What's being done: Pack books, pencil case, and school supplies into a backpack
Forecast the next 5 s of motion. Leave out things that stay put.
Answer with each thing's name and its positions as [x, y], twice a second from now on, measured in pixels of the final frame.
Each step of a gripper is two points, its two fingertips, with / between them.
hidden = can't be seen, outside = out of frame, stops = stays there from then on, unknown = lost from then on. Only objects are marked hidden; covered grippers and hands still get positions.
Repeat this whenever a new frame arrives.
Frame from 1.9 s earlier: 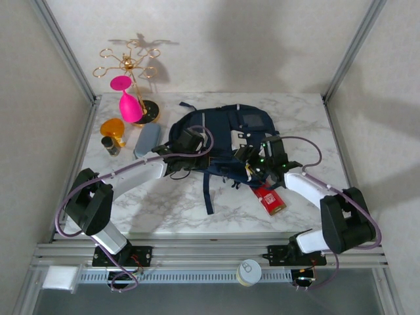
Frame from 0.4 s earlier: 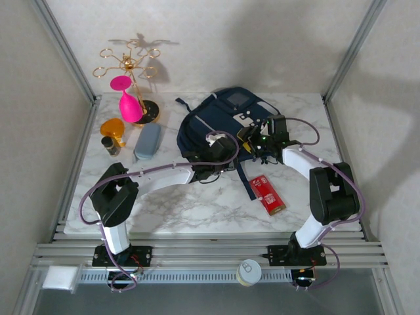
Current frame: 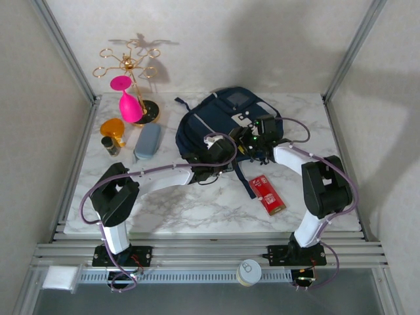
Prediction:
left gripper: [233, 157]/[234, 160] [231, 156]/[232, 159] [240, 142]/[241, 146] [244, 142]/[245, 146] [243, 143]/[245, 146] [238, 144]/[239, 148] [228, 147]/[228, 151] [216, 151]/[216, 154] [207, 157]/[206, 161] [216, 158]/[215, 162] [231, 154]/[232, 158]
right gripper: [231, 136]/[239, 148] [228, 136]/[234, 144] [238, 135]/[241, 141] [239, 135]/[241, 140] [240, 135]/[241, 140] [236, 135]/[238, 141] [228, 135]/[230, 144] [220, 135]/[222, 145] [219, 135]/[222, 140] [228, 139]/[230, 141] [228, 139]/[230, 141]

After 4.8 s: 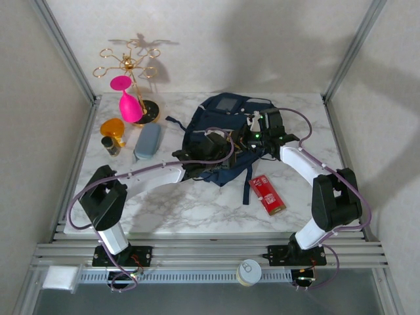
navy backpack: [229, 136] [229, 136] [228, 136] [228, 136] [228, 136] [228, 138] [230, 138] [225, 140] [219, 142] [214, 143] [215, 141]
left gripper: [232, 154]/[233, 158] [230, 154]/[231, 157] [227, 154]/[228, 156] [227, 154]/[228, 157] [225, 154]/[226, 157] [211, 154]/[212, 157] [208, 155]/[208, 158] [204, 159]/[204, 161] [199, 163]/[199, 165] [195, 165]/[195, 168] [194, 161]/[194, 163]
right gripper: [228, 139]/[230, 141] [228, 139]/[230, 141] [228, 139]/[229, 141] [228, 138]/[229, 140] [228, 138]/[229, 140] [230, 138]/[232, 140] [217, 136]/[224, 148] [214, 138]/[224, 152] [215, 140]/[227, 153] [216, 142]/[228, 155] [220, 144]/[228, 154]

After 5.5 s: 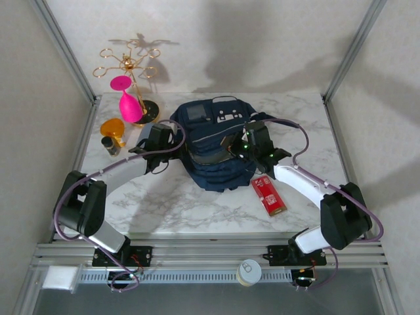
light blue pencil case: [148, 141] hidden hidden hidden [160, 180] [162, 183] [175, 173] [198, 156] [220, 138] [243, 137] [265, 141]
left gripper: [184, 146]/[184, 148] [170, 131]/[169, 142] [171, 143]/[170, 152] [171, 154]/[171, 163] [172, 165]/[172, 174] [158, 170]/[159, 177] [160, 164]/[161, 172] [172, 152]/[172, 162] [184, 140]/[184, 152] [206, 147]/[204, 157] [230, 160]/[225, 167]
right gripper: [221, 144]/[229, 152] [226, 138]/[238, 148] [225, 142]/[237, 151] [224, 145]/[236, 153] [223, 148]/[235, 156] [183, 171]/[186, 179] [181, 169]/[181, 178] [203, 152]/[205, 162] [225, 134]/[229, 146] [247, 134]/[252, 146] [269, 139]/[275, 149]

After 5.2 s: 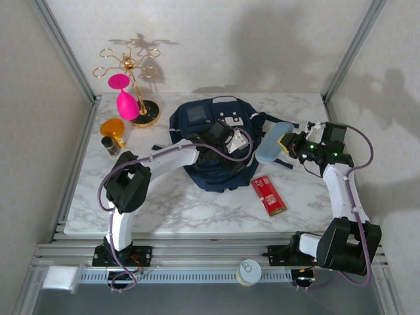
navy backpack: [216, 142] [216, 142] [216, 142] [217, 143] [217, 143] [218, 143] [218, 142] [219, 141] [221, 141] [226, 138] [226, 138]
left gripper: [240, 165]/[234, 171] [236, 165]/[232, 169] [232, 165]/[230, 167] [232, 152]/[230, 154] [232, 139]/[230, 141] [232, 126]/[230, 128] [232, 129]/[231, 135] [232, 131]/[232, 141] [196, 124]/[200, 131] [202, 133]/[205, 140] [199, 135]/[203, 141]
right gripper: [278, 140]/[285, 151] [278, 144]/[284, 155] [277, 147]/[284, 158] [261, 144]/[267, 153] [246, 140]/[250, 149] [230, 137]/[233, 144] [242, 138]/[248, 147] [253, 140]/[264, 151] [236, 147]/[248, 157] [242, 130]/[251, 137] [219, 150]/[226, 158]

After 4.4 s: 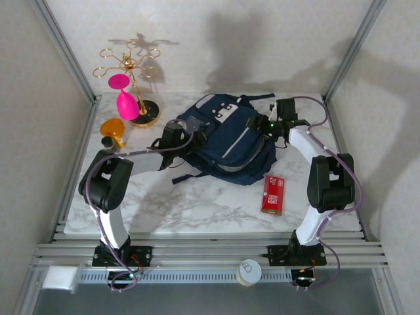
right gripper: [247, 125]/[257, 132] [221, 150]/[228, 157] [212, 151]/[218, 159] [204, 151]/[208, 160] [201, 150]/[204, 157] [208, 156]/[209, 163] [209, 158]/[210, 164] [206, 157]/[208, 163] [204, 155]/[206, 161] [203, 155]/[205, 161] [208, 159]/[209, 163]

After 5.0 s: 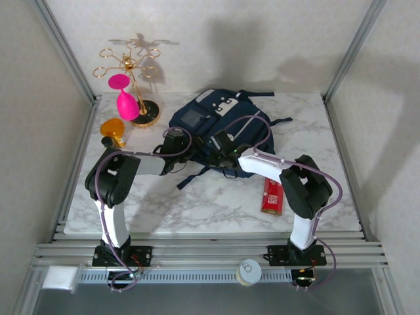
left gripper: [200, 138]/[203, 142] [199, 136]/[201, 140] [202, 140]/[207, 146] [212, 144]/[218, 149] [215, 146]/[218, 150] [215, 145]/[218, 149] [214, 145]/[218, 148] [214, 143]/[216, 146] [212, 141]/[214, 143] [209, 140]/[210, 142] [220, 147]/[222, 149]
right gripper: [208, 159]/[209, 163] [220, 167]/[221, 171] [221, 166]/[221, 170] [221, 164]/[222, 168] [219, 163]/[220, 167] [214, 158]/[215, 162] [212, 154]/[214, 159] [216, 155]/[218, 159] [222, 159]/[223, 164] [225, 163]/[227, 167] [227, 165]/[228, 169]

